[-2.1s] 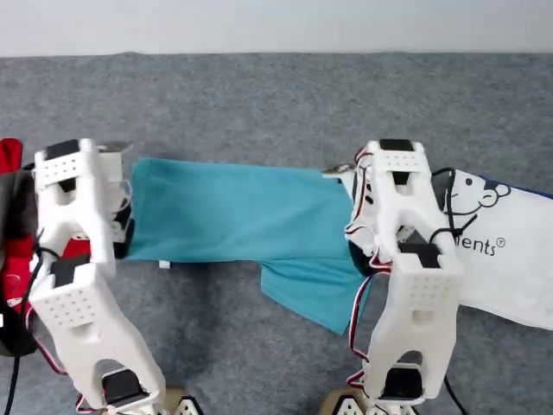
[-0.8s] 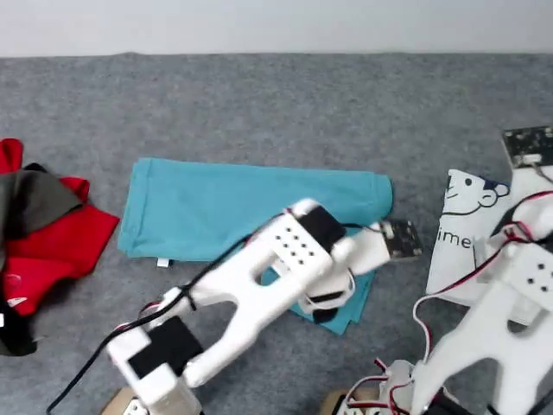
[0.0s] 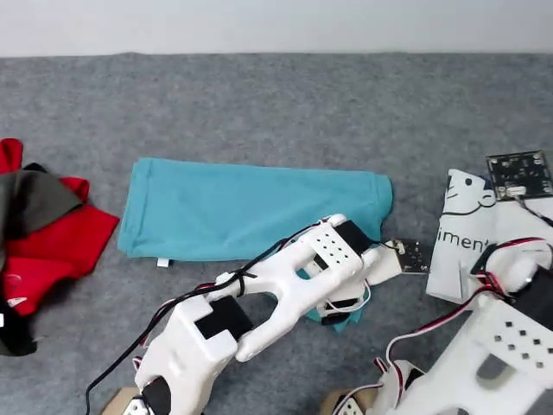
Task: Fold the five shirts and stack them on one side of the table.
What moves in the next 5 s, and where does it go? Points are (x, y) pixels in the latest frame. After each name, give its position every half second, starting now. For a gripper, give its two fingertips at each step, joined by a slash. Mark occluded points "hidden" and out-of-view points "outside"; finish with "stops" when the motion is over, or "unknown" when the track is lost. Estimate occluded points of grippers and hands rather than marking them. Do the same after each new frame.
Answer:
teal shirt: (267, 228) (261, 218) (258, 213) (256, 211) (255, 210) stops
left gripper: (330, 324)/(320, 316) (343, 282)/(336, 276) (338, 253)/(332, 248) (321, 234)/(315, 229) (313, 217)/(305, 211) (324, 208)/(313, 201) (313, 239)/(297, 229) (281, 239)/(269, 230) (288, 215)/(272, 207) (285, 213)/(269, 206) (217, 199)/(194, 193)

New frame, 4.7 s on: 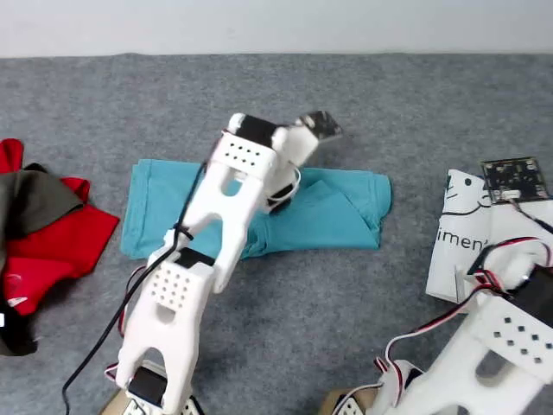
teal shirt: (251, 210) (251, 210) (251, 210) (249, 209) (242, 206) (255, 205) (289, 204) (302, 201) (299, 209) (297, 217) (296, 220)
left gripper: (276, 213)/(263, 206) (178, 190)/(148, 185) (169, 207)/(138, 200) (158, 217)/(131, 211) (146, 202)/(140, 200) (190, 182)/(183, 180) (288, 193)/(281, 189) (314, 197)/(306, 192) (274, 188)/(263, 183) (234, 179)/(220, 175) (139, 200)/(124, 201)
right gripper: (470, 285)/(481, 291) (470, 285)/(481, 291) (470, 285)/(481, 291) (470, 285)/(481, 291) (470, 285)/(481, 291) (470, 285)/(481, 291) (470, 285)/(481, 291) (466, 282)/(477, 288) (445, 268)/(457, 271) (423, 253)/(437, 255) (375, 216)/(389, 215)

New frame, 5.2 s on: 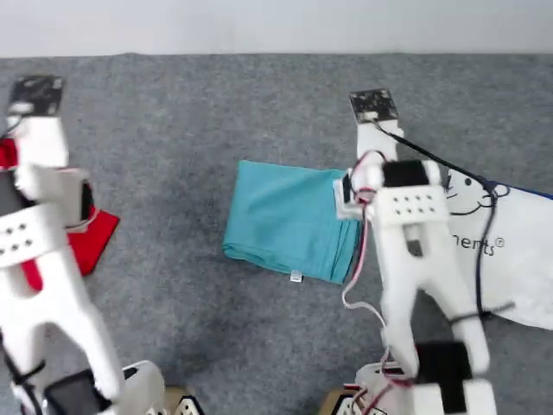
teal shirt: (296, 220) (296, 220) (296, 220) (296, 218) (303, 210) stops
left gripper: (86, 216)/(72, 220) (48, 246)/(35, 252) (53, 248)/(40, 253) stops
right gripper: (348, 195)/(362, 194) (331, 173)/(348, 170) (342, 175)/(356, 173) (347, 173)/(355, 172) (360, 162)/(367, 161) (342, 171)/(353, 169) (339, 211)/(352, 207) (343, 245)/(358, 240) (322, 201)/(340, 195) (317, 205)/(336, 199) (323, 206)/(332, 202)

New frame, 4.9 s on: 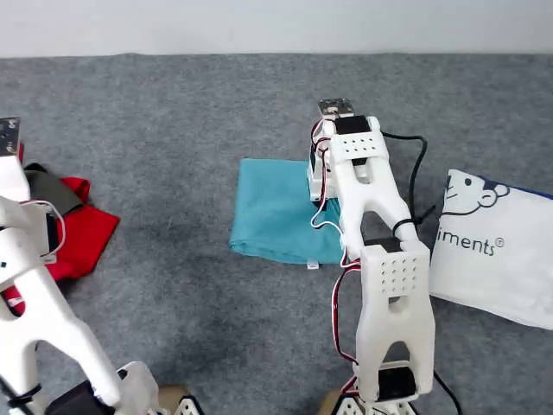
teal shirt: (298, 212) (310, 202) (323, 193) (333, 185) (333, 185) (333, 185) (334, 183) (348, 190) (392, 204) (450, 218) (497, 231)
right gripper: (321, 208)/(331, 205) (327, 194)/(337, 190) (333, 180)/(344, 175) (338, 159)/(351, 155) (324, 156)/(343, 157) (325, 182)/(341, 184) (328, 194)/(339, 195) (341, 194)/(350, 194) (385, 201)/(393, 202) (446, 214)/(454, 217) (498, 226)/(506, 231)

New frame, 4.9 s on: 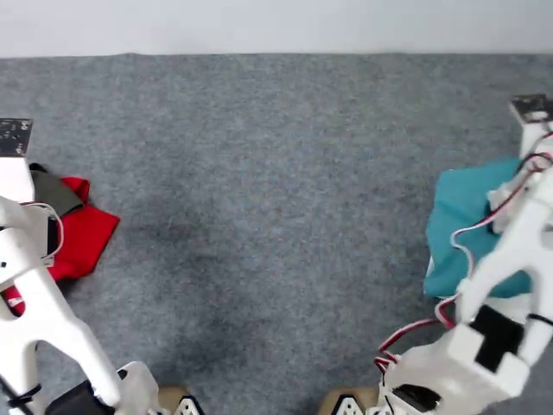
teal shirt: (496, 229) (500, 239) (503, 249) stops
dark olive shirt: (22, 225) (22, 225) (22, 225) (22, 225) (22, 225) (22, 225) (22, 225) (16, 220) (93, 182) (151, 176) (227, 199)
red shirt: (45, 235) (45, 235) (45, 235) (45, 235) (45, 235) (45, 235) (45, 235) (48, 233) (59, 222) (72, 210) (77, 205)
left gripper: (54, 250)/(41, 254) (54, 250)/(41, 254) (54, 250)/(41, 254) (54, 251)/(41, 255) (48, 261)/(35, 264) outside outside outside (141, 69)/(133, 67) (211, 121)/(204, 117) (315, 156)/(308, 151)
right gripper: (494, 225)/(502, 229) (515, 232)/(523, 237) (536, 239)/(543, 244) (542, 236)/(551, 243) (519, 223)/(531, 231) (473, 248)/(486, 255) (453, 260)/(466, 267) stops

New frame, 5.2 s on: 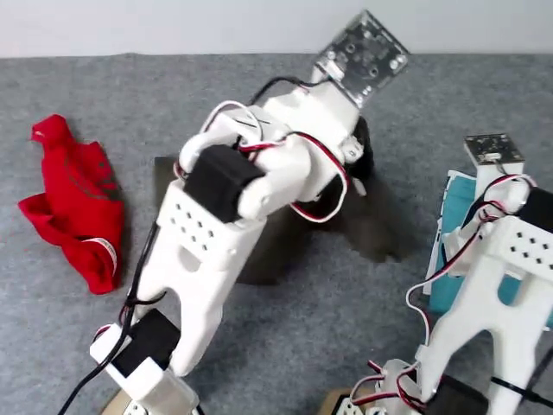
dark olive shirt: (276, 207) (263, 207) (267, 220) (267, 220) (267, 220) (247, 211) (213, 195) (174, 204) (157, 213) (156, 212) (148, 200)
left gripper: (353, 156)/(346, 150) (301, 132)/(288, 127) (265, 132)/(235, 125) (227, 150)/(202, 145) (189, 168)/(168, 165) (149, 162)/(134, 160) (107, 140)/(98, 140) (56, 190)/(49, 192) (33, 227)/(26, 230) (33, 228)/(26, 231) (38, 211)/(31, 214)
right gripper: (454, 259)/(467, 266) (453, 260)/(466, 267) (452, 263)/(465, 270) (447, 274)/(461, 280) (443, 285)/(456, 291) (427, 283)/(440, 288) (403, 273)/(417, 276) (340, 260)/(352, 255) (246, 259)/(258, 248) (185, 260)/(199, 247) (202, 208)/(211, 200)

